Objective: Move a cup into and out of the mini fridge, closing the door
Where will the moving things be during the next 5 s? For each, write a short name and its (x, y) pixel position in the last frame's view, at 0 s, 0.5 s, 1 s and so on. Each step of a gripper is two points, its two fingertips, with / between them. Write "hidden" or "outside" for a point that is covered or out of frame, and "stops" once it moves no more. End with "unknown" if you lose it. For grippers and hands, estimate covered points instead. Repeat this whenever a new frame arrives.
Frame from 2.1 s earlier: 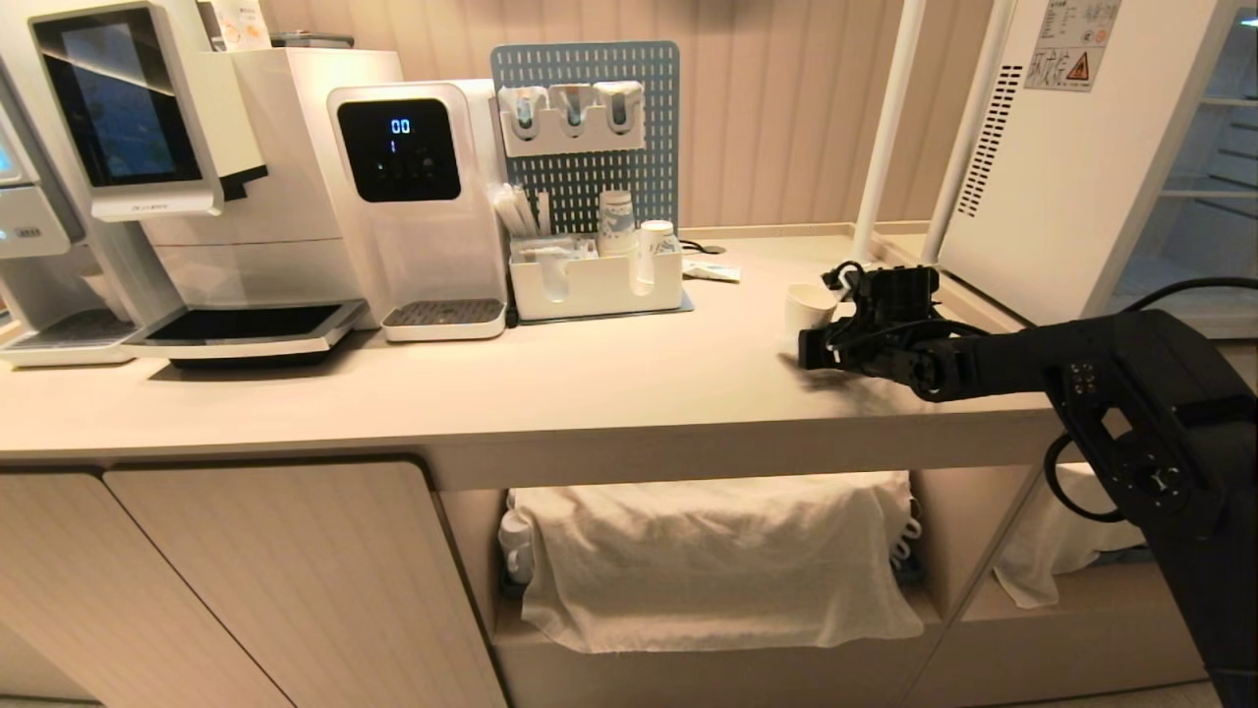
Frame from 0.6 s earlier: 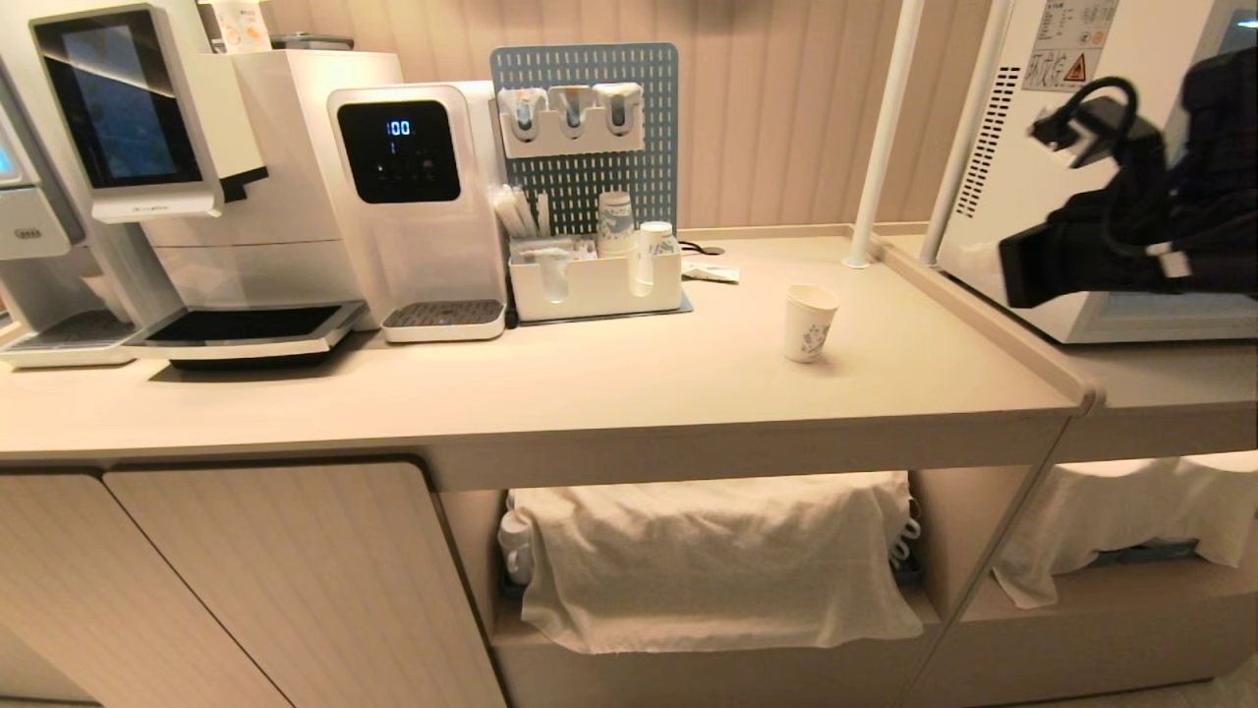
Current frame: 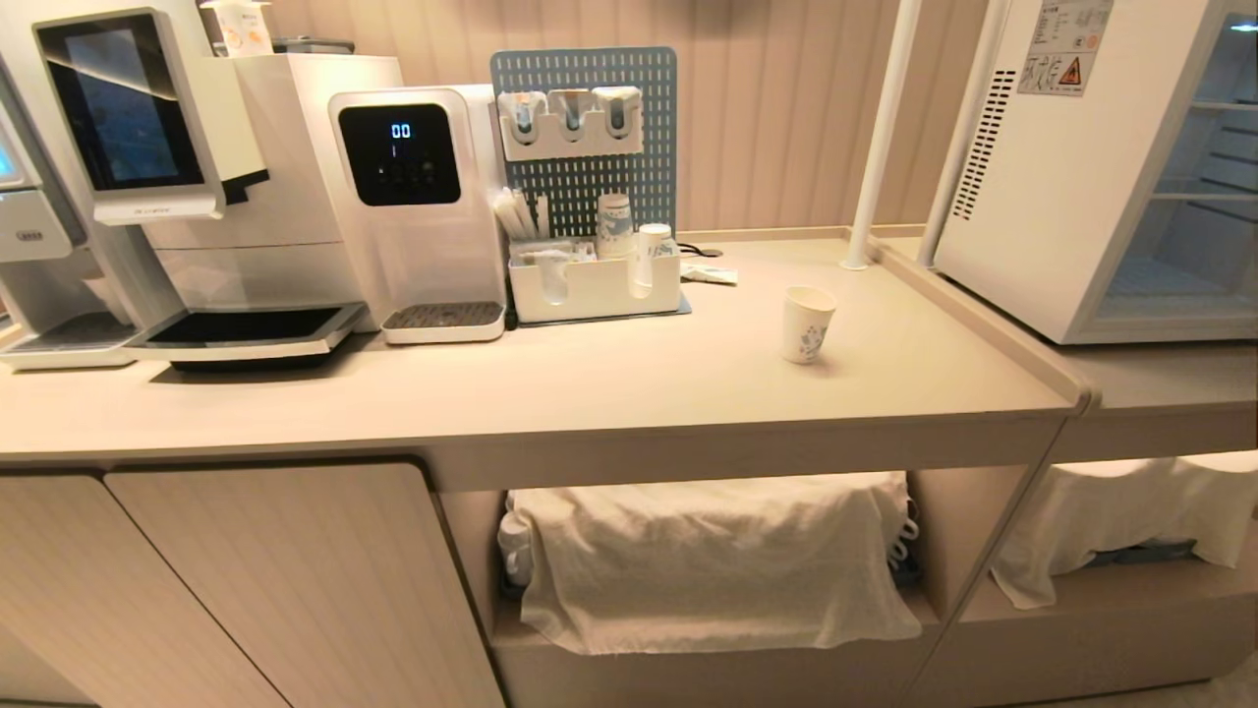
mini fridge glass door: hidden hidden hidden hidden hidden hidden hidden (1227, 293) (1202, 267) (1178, 241) (1140, 225)

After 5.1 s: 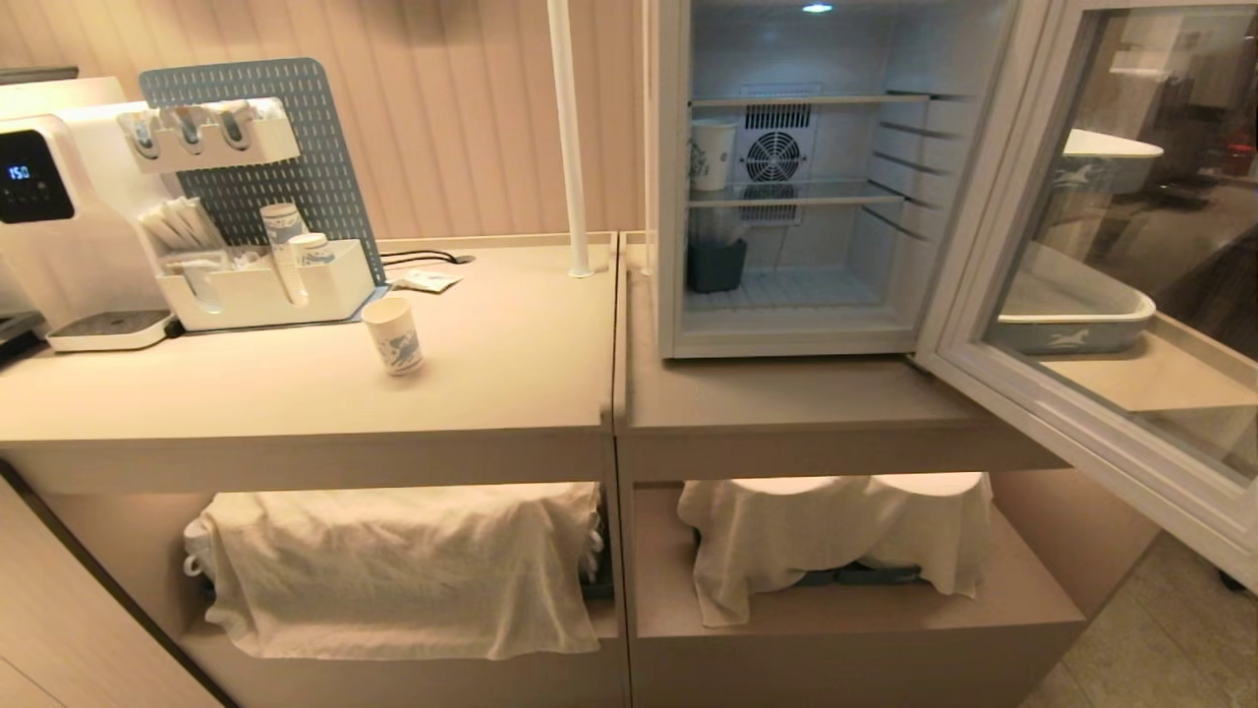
mini fridge glass door: (1128, 222) (1080, 220) (1008, 230) (970, 236) (971, 236) (971, 236) (971, 236) (971, 236) (965, 238) (865, 243) (667, 236)
robot's right gripper: outside outside outside outside outside outside outside (1181, 221)/(1186, 221) (1098, 200)/(1101, 200) (938, 170)/(942, 172) (790, 192)/(794, 194)

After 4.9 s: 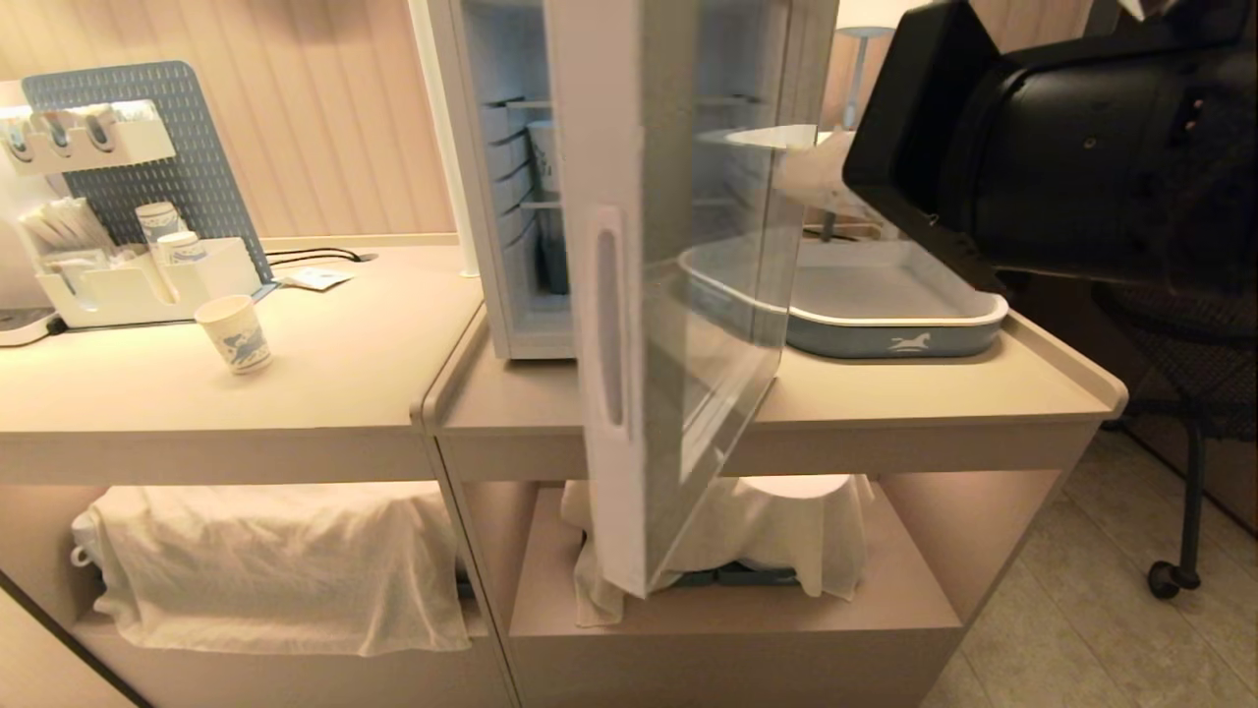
mini fridge glass door: (680, 244) (629, 213) (617, 195) (617, 190) (617, 189) stops
robot's right gripper: (786, 191)/(790, 193) (882, 173)/(886, 175) (800, 194)/(803, 195) (704, 195)/(706, 196) (681, 237)/(683, 237) (688, 269)/(690, 269) (697, 280)/(699, 281) (748, 315)/(750, 314) (1100, 427)/(1104, 426) outside outside

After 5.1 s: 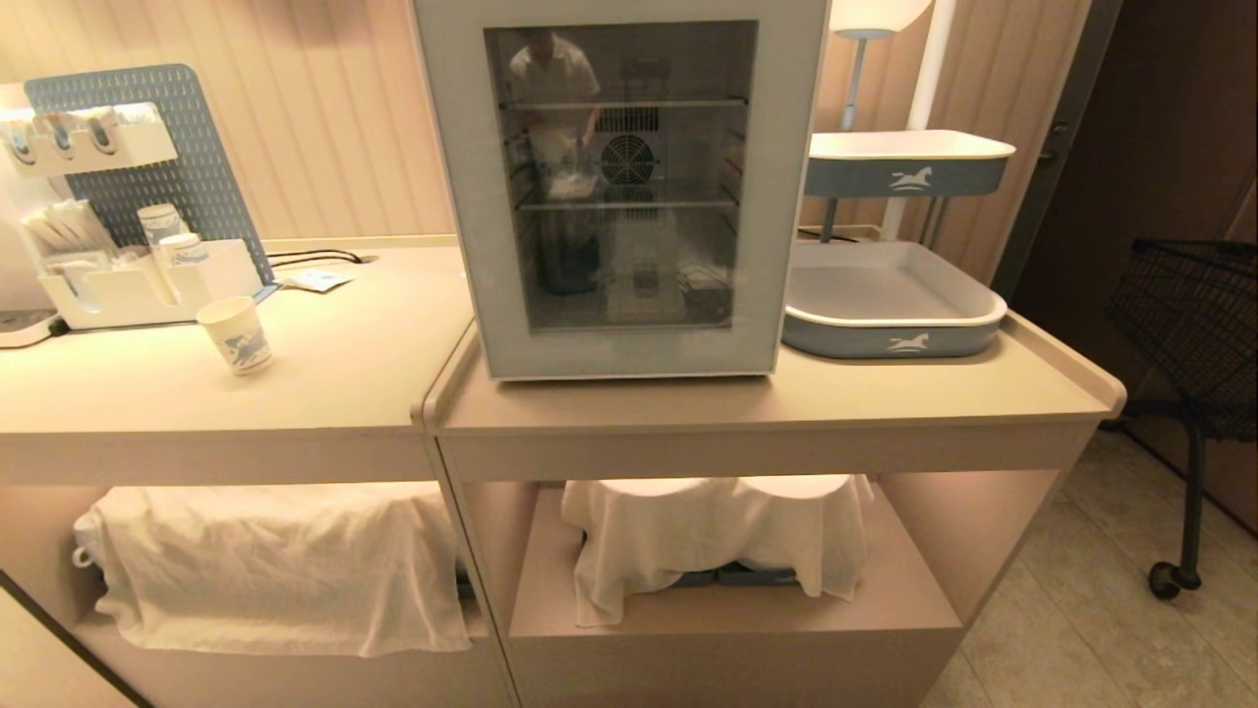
mini fridge glass door: (623, 181) (623, 181) (623, 181) (623, 181) (623, 192) (623, 207) stops
robot's left gripper: outside outside outside outside outside outside outside outside outside (328, 210)/(332, 210) (349, 246)/(365, 245)

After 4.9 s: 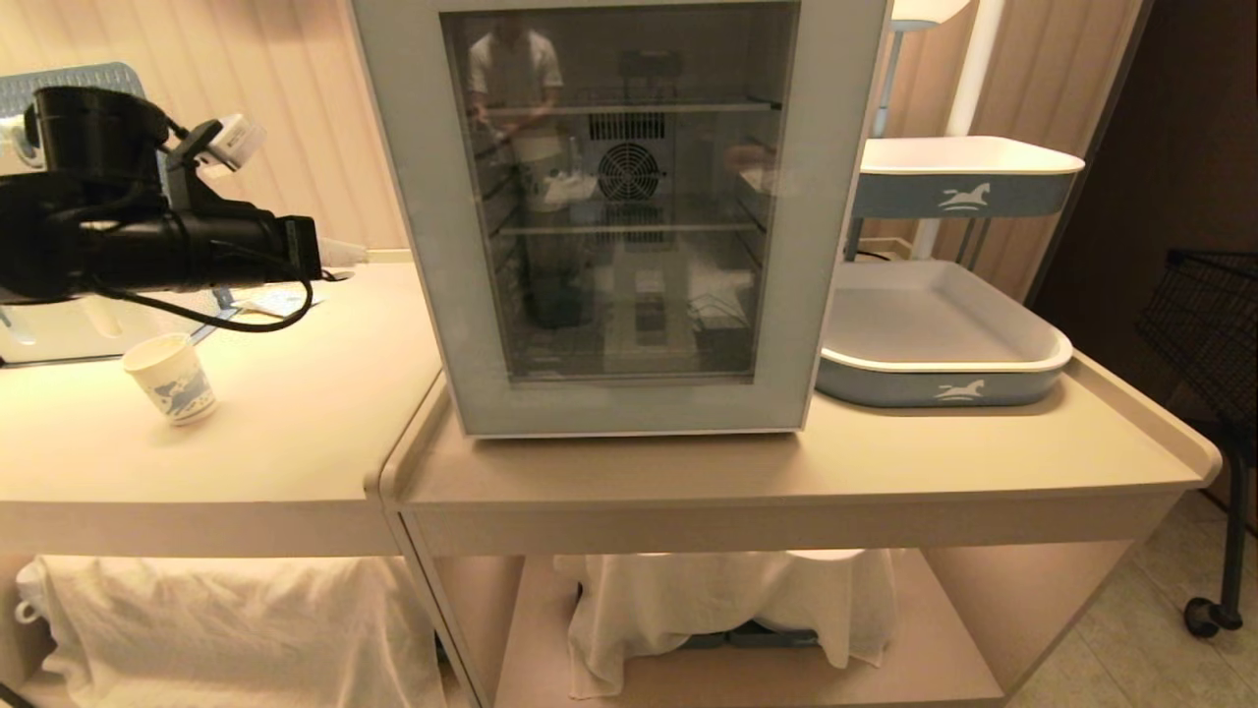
robot's left gripper: (354, 245)/(364, 244) (329, 258)/(362, 252) (328, 242)/(361, 237) (342, 195)/(377, 198) (351, 177)/(391, 194) (364, 175)/(404, 191) (388, 175)/(426, 192) (400, 179)/(438, 197) (390, 197)/(430, 217) (355, 197)/(405, 219) (358, 193)/(407, 214)

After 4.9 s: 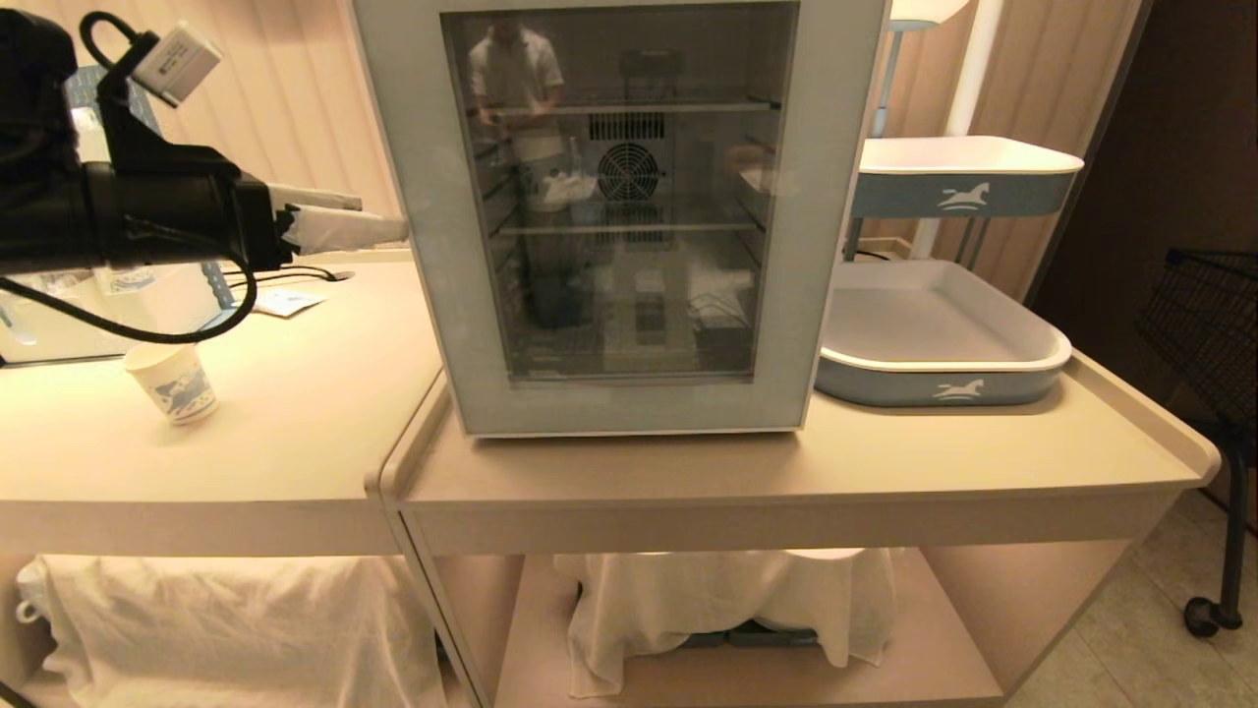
robot's left gripper: (356, 193)/(406, 214) (369, 200)/(417, 220) (391, 203)/(438, 221) (405, 202)/(451, 221) (410, 203)/(456, 222) (415, 206)/(461, 224) (407, 205)/(453, 211) (389, 203)/(434, 211) (365, 201)/(412, 212) (355, 199)/(405, 224) (347, 204)/(398, 235)

